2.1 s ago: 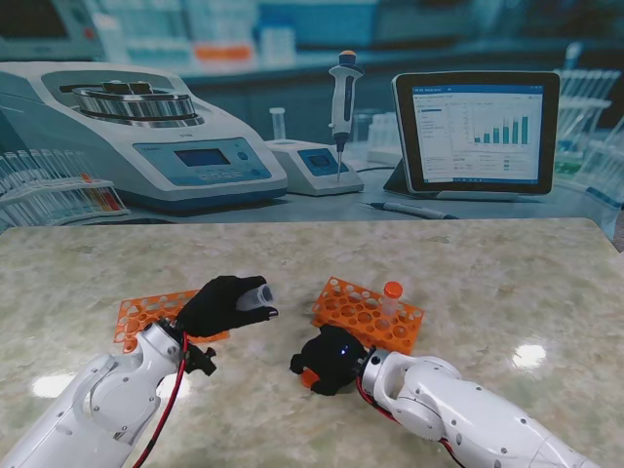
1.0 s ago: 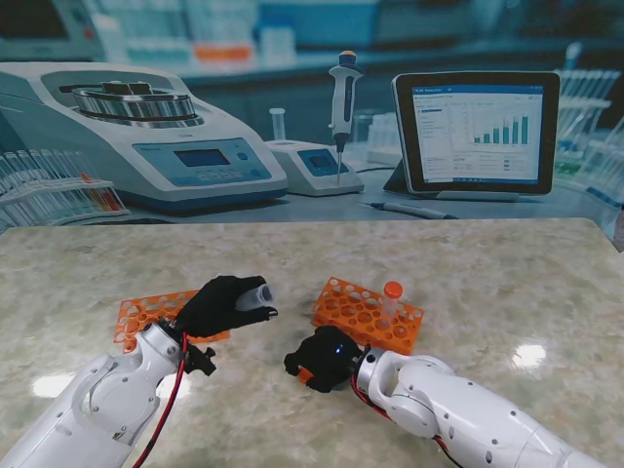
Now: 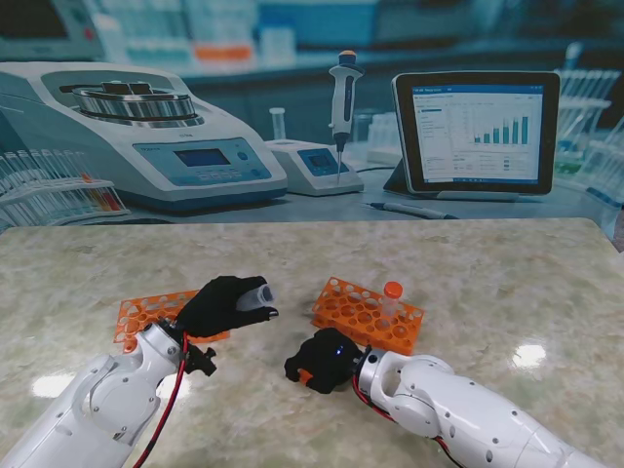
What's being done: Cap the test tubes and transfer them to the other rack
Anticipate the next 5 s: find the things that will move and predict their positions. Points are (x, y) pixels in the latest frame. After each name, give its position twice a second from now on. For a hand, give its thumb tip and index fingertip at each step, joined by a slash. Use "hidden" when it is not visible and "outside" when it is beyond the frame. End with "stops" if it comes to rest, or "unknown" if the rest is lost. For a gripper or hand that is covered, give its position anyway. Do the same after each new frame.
orange screw cap: (306, 375) (307, 373) (306, 373) (305, 374) (303, 378) (300, 381) (299, 382) (303, 382) (303, 377) (293, 377) (288, 377)
right robot hand: (309, 384)/(293, 377) (310, 382)/(294, 377) (309, 381)/(294, 378) (309, 382)/(294, 379) (307, 385)/(292, 383) (304, 389)/(290, 388) (303, 390)/(290, 390) (308, 390)/(293, 391) (309, 384)/(293, 384) (314, 383)/(291, 379) (314, 383)/(287, 376)

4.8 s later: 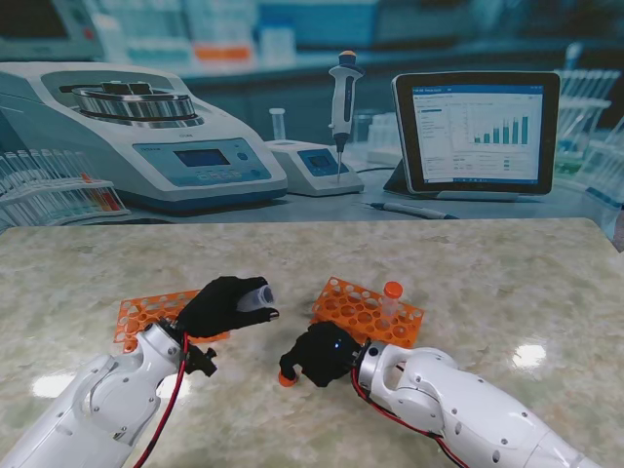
orange screw cap: (288, 377) (288, 377) (288, 377) (290, 376) (302, 375) (307, 375) stops
right robot hand: (317, 382)/(290, 376) (309, 384)/(283, 376) (301, 385)/(277, 375) (297, 386)/(274, 374) (307, 386)/(287, 374) (314, 389)/(292, 372) (308, 392)/(289, 375) (310, 389)/(292, 372) stops

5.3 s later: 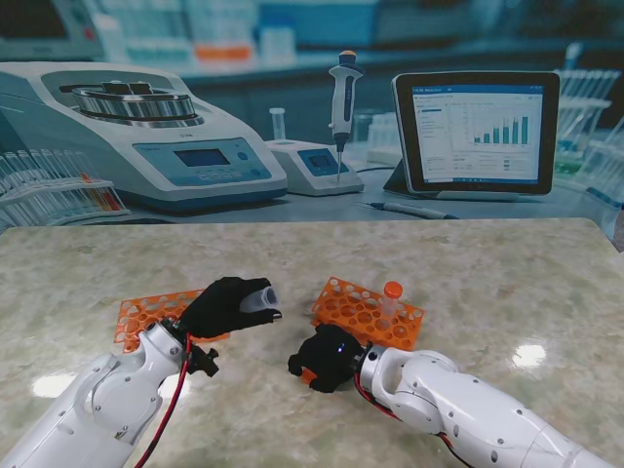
orange screw cap: (310, 374) (309, 375) (307, 375) (306, 375) (304, 375) (305, 375) (305, 375) (306, 374) (305, 371) (304, 368) (305, 362)
right robot hand: (312, 384)/(295, 371) (311, 385)/(295, 373) (310, 385)/(294, 375) (309, 384)/(293, 376) (308, 384)/(293, 378) (308, 384)/(294, 379) (309, 383)/(295, 380) (309, 382)/(296, 380) (308, 379)/(295, 377) (307, 375)/(294, 373) (308, 370)/(294, 367)

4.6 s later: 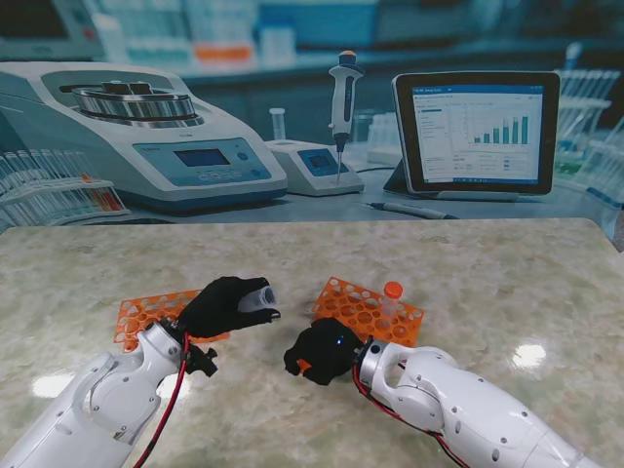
orange screw cap: (304, 367) (305, 361) (306, 354) (309, 345) (313, 334) (319, 320) (326, 307) (330, 295) (328, 286) (320, 281) (308, 280)
clear plastic test tube: (254, 300) (254, 300) (254, 301) (255, 301) (256, 302) (258, 303) (261, 304) (264, 306) stops
left robot hand: (279, 314)/(266, 282) (279, 315)/(266, 282) (279, 315)/(266, 283) (280, 316)/(267, 284) (281, 317)/(269, 284) (282, 318)/(271, 284) (284, 319)/(273, 286) (287, 320)/(276, 287) stops
right robot hand: (307, 374)/(293, 371) (308, 369)/(294, 366) (308, 362)/(295, 359) (311, 353)/(298, 350) (314, 341)/(301, 338) (319, 328)/(306, 323) (324, 314)/(312, 308) (328, 301)/(317, 295) (325, 293)/(314, 287) (316, 289)/(305, 282) (303, 288)/(293, 281)

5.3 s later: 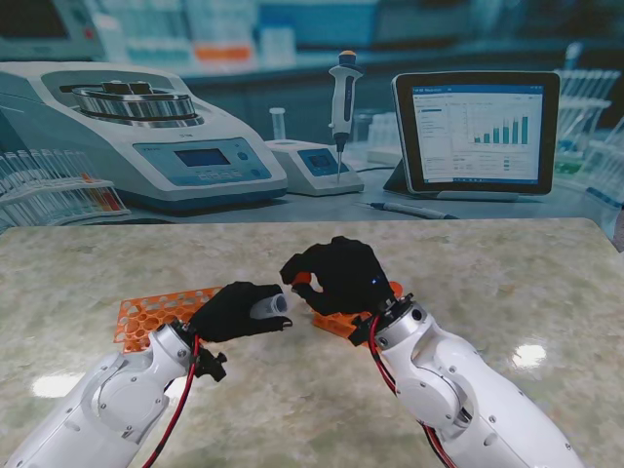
orange screw cap: (301, 279) (300, 282) (300, 284) (295, 292) (292, 297) (288, 302) (287, 305) (285, 308) stops
right robot hand: (296, 288)/(287, 280) (295, 290)/(286, 283) (295, 292)/(286, 285) (292, 301)/(280, 292) (287, 305)/(277, 298) (283, 310)/(274, 303) (283, 314)/(273, 306) (281, 318)/(271, 309) stops

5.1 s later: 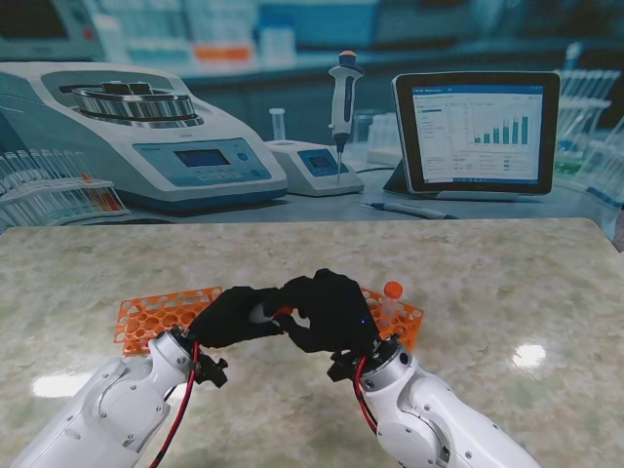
right robot hand: (279, 319)/(269, 311) (277, 322)/(269, 313) (279, 325)/(271, 311) (282, 326)/(274, 311) (283, 327)/(275, 310) (281, 331)/(273, 307) (285, 331)/(276, 304) (291, 328)/(281, 298) (293, 323)/(286, 288) (293, 320)/(288, 282) (293, 320)/(288, 281)

